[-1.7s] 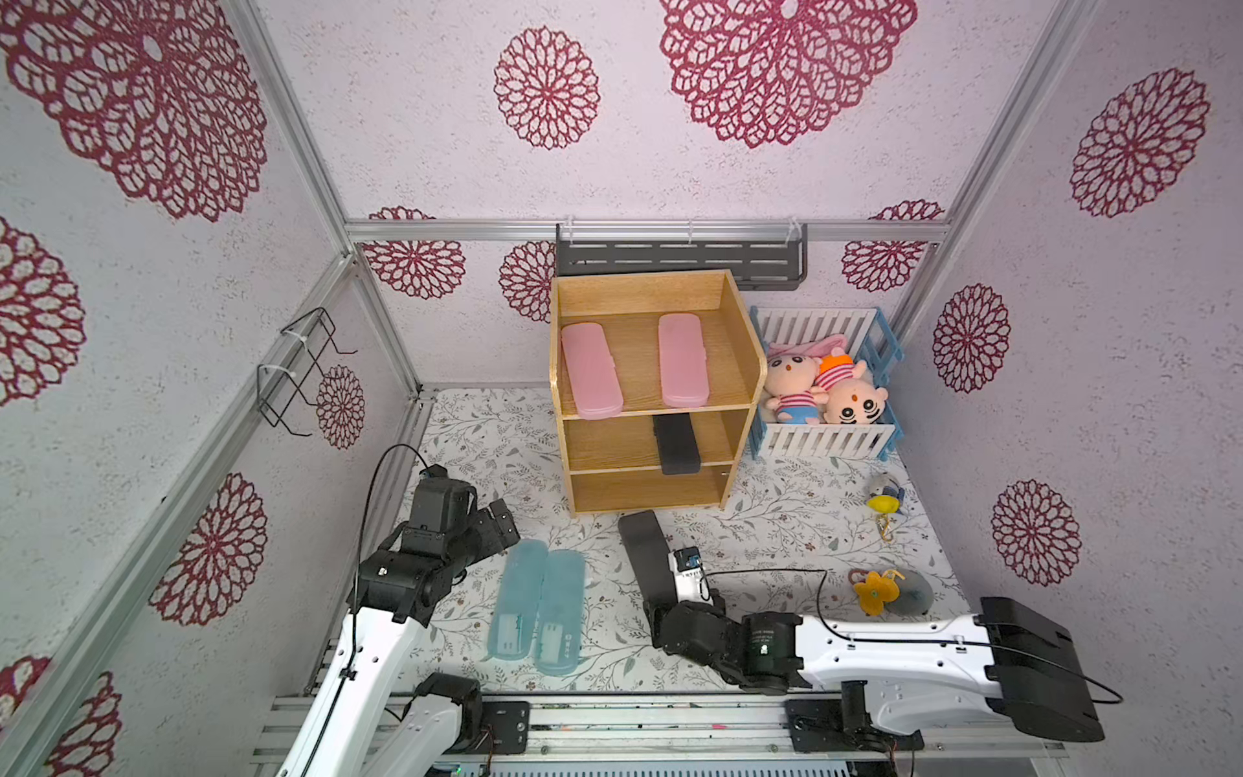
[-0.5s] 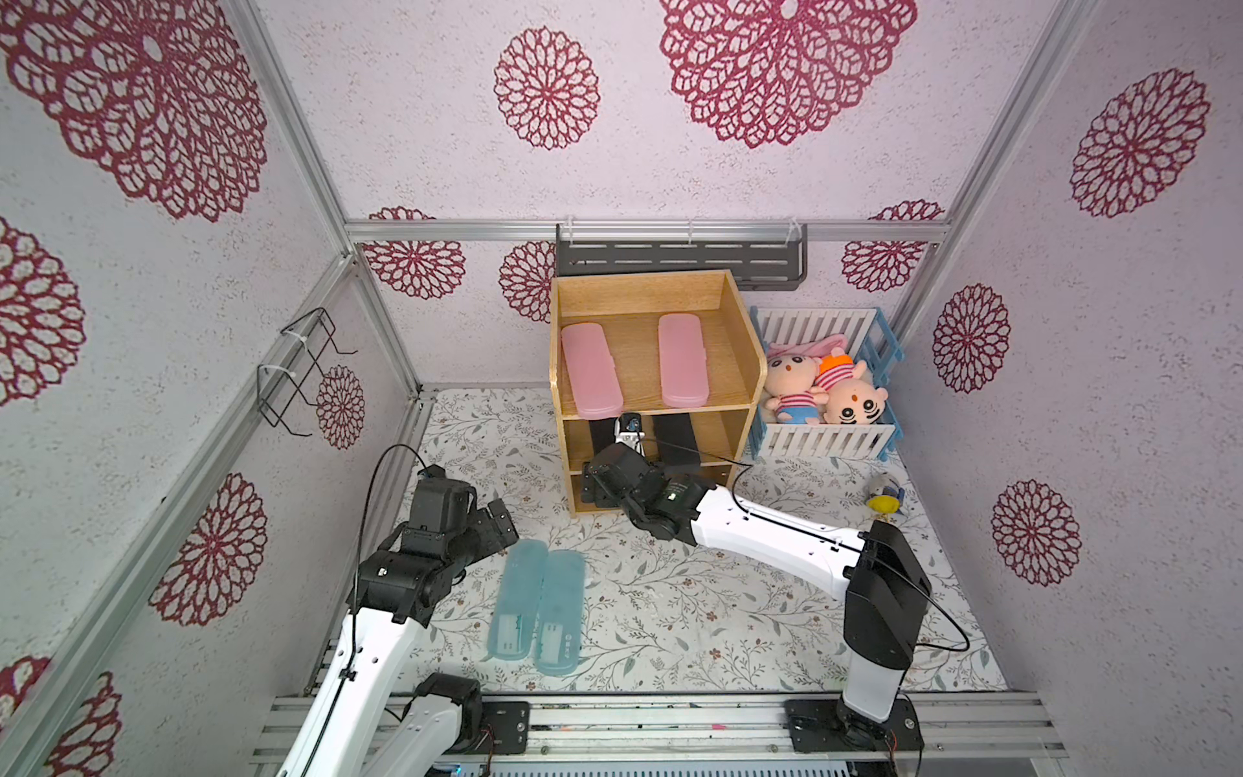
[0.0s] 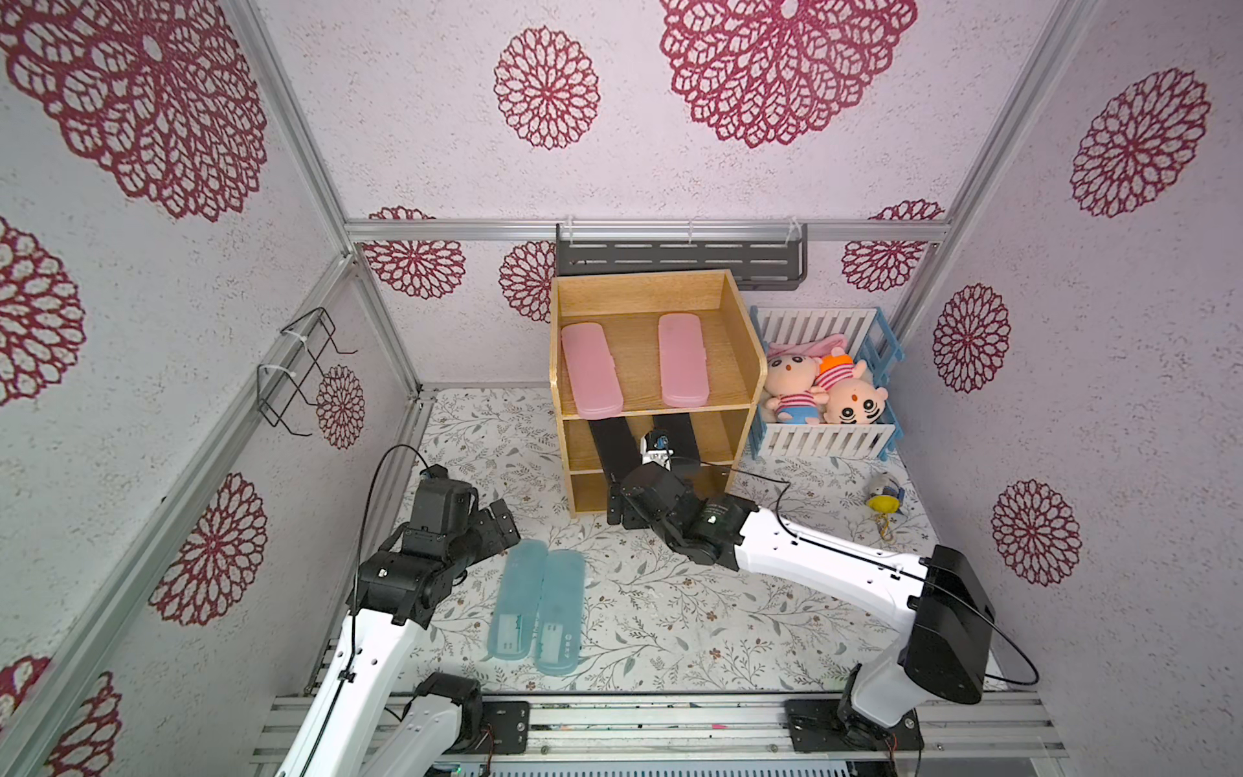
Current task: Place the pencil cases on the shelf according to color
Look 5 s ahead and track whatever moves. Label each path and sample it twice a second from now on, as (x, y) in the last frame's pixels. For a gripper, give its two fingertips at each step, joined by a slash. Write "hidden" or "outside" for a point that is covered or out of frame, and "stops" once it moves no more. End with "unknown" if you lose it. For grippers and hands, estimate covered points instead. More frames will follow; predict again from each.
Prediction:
translucent blue pencil case: (559, 612) (559, 612) (559, 612) (559, 612) (559, 612) (559, 612) (559, 612) (592, 605) (634, 589) (651, 583) (651, 583)
robot's left gripper: (460, 540)/(511, 516) (461, 540)/(511, 516) (460, 540)/(511, 517) (493, 564)/(543, 542) (543, 606)/(593, 591) (548, 606)/(597, 591) (533, 620)/(582, 603) (592, 602)/(639, 589) (613, 582)/(660, 567) (508, 620)/(556, 594) (484, 634)/(530, 603)
robot's right gripper: (610, 491)/(661, 489) (633, 511)/(660, 508) (606, 477)/(628, 476) (613, 515)/(650, 510) (645, 574)/(689, 566) (659, 582)/(706, 575) (658, 585)/(707, 578) (682, 581)/(733, 577) (701, 580)/(752, 581) (648, 597)/(698, 594) (630, 610)/(681, 605)

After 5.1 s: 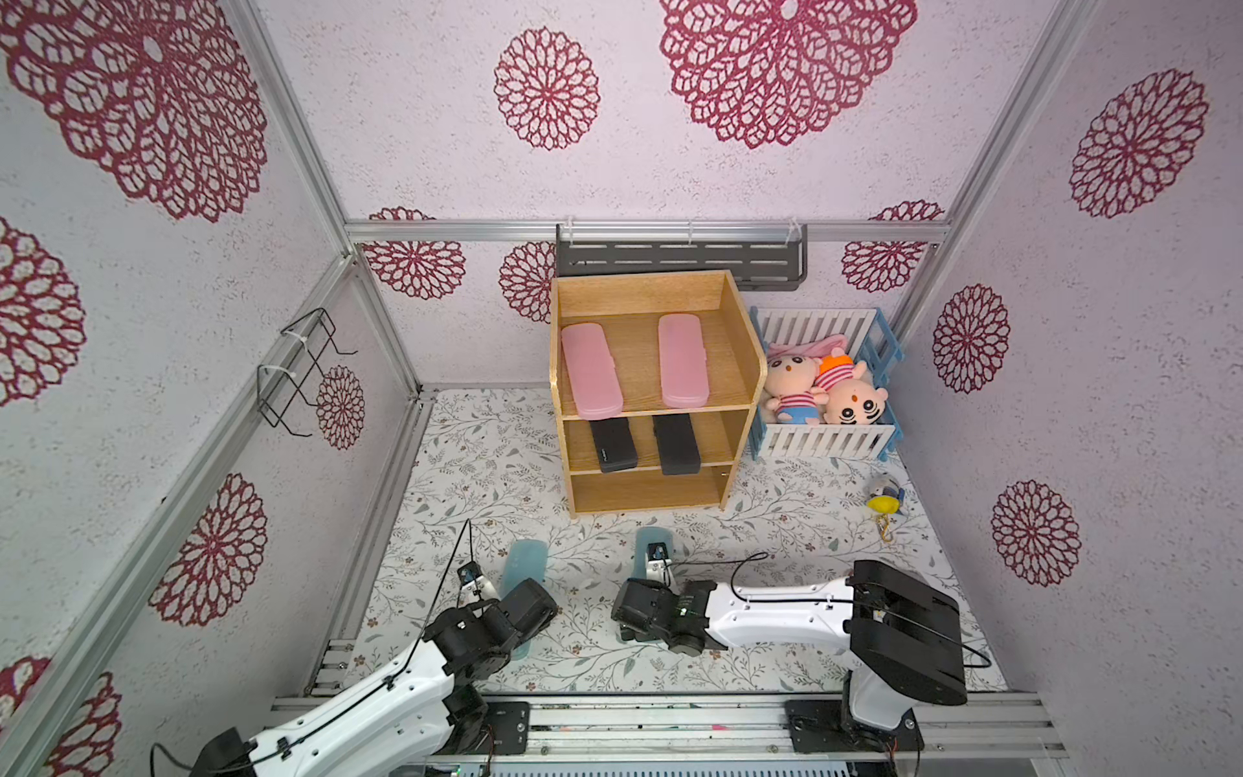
translucent blue pencil case: (651, 583) (666, 585) (669, 585) (669, 585) (676, 586) (692, 548) (689, 500) (683, 486) stops
translucent blue pencil case: (519, 598) (528, 585) (532, 585) stops
robot's left gripper: (485, 636)/(531, 606) (506, 620)/(553, 597) (513, 609)/(561, 587) (494, 610)/(541, 582) (488, 613)/(535, 585) (488, 606)/(535, 577) (495, 597)/(542, 570) (492, 603)/(538, 576) (498, 604)/(543, 578) (501, 608)/(547, 584) (510, 609)/(556, 588)
robot's right gripper: (628, 612)/(678, 606) (663, 626)/(714, 621) (675, 628)/(726, 622) (664, 632)/(713, 622) (670, 627)/(709, 620) (684, 594)/(723, 594) (663, 536)/(700, 536) (667, 521)/(712, 522) (681, 520)/(725, 522) (691, 547)/(712, 548) (681, 529)/(704, 530)

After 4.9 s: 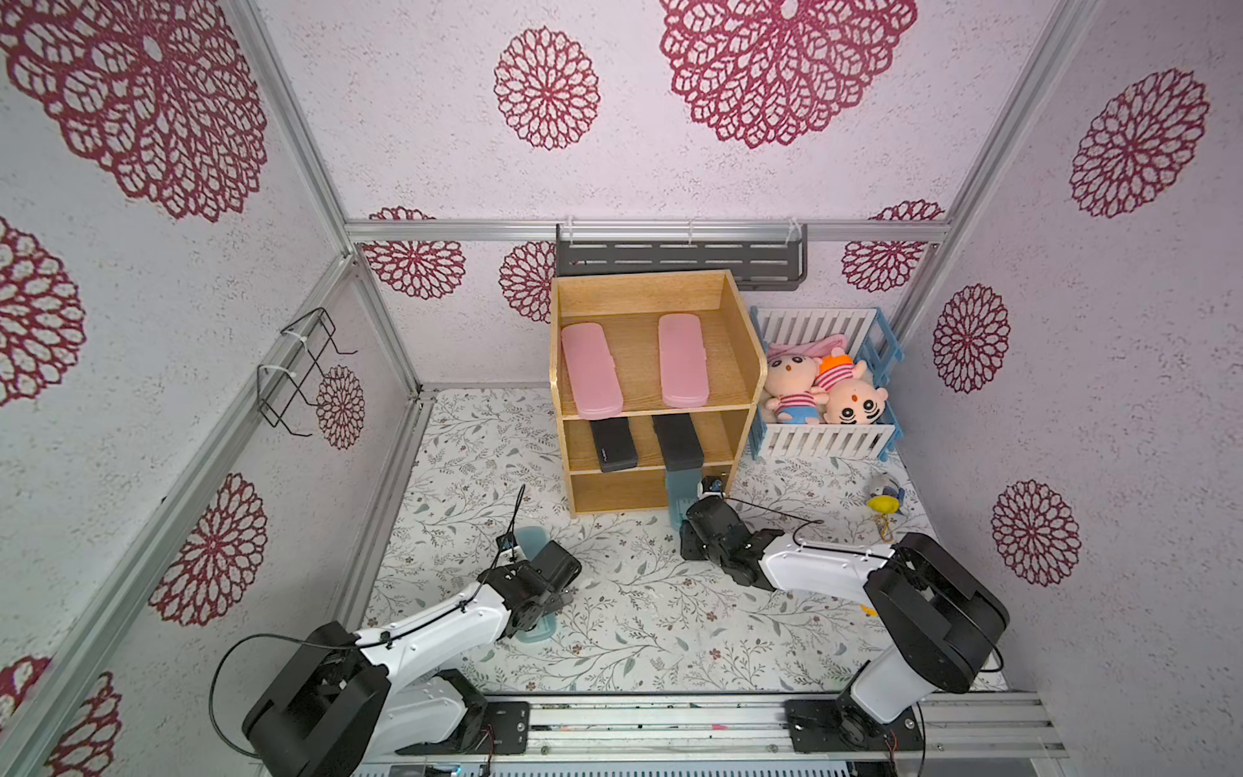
translucent blue pencil case: (534, 585) (565, 576) (594, 569) (601, 568) (597, 570) (603, 571) (629, 557) (624, 513) (617, 495) (617, 502) (616, 506)
robot's left gripper: (507, 608)/(553, 587) (544, 599)/(591, 583) (592, 601)/(640, 586) (526, 612)/(575, 587) (474, 626)/(517, 591) (473, 626)/(518, 592) (478, 611)/(526, 581) (481, 586)/(525, 554) stops
robot's right gripper: (681, 531)/(704, 531) (696, 542)/(724, 543) (695, 552)/(736, 550) (635, 593)/(677, 569) (600, 615)/(638, 583) (595, 615)/(630, 587) (634, 605)/(669, 589) (615, 547)/(652, 543) (594, 530)/(639, 526) (609, 529)/(656, 525) (624, 556)/(648, 553)

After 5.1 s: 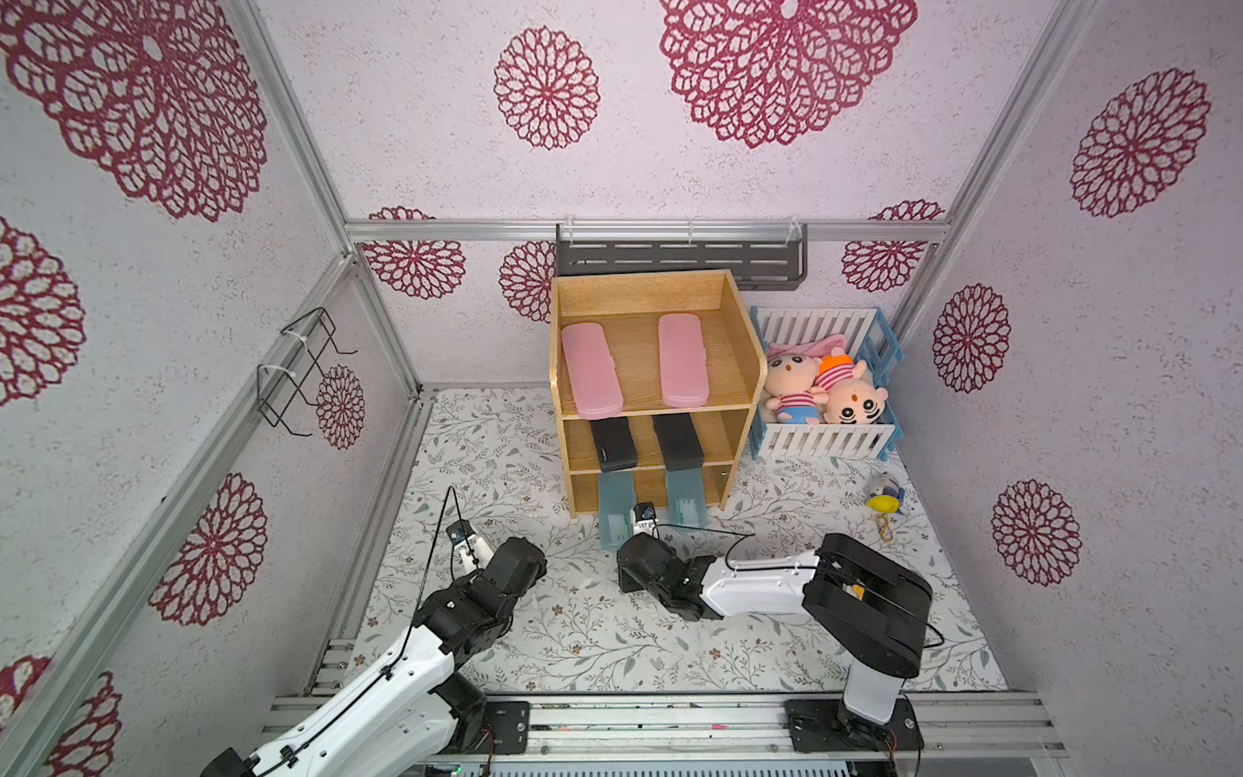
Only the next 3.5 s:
robot's left gripper: (480, 579)/(525, 548) (477, 578)/(521, 548) (452, 537)/(502, 508) (405, 533)/(454, 503) (420, 500)/(469, 480) (411, 486)/(459, 467) stops
robot's right gripper: (619, 555)/(642, 552) (610, 539)/(641, 535) (673, 534)/(723, 530) (776, 484)/(832, 492) (802, 484)/(854, 496) (805, 476)/(856, 487) stops

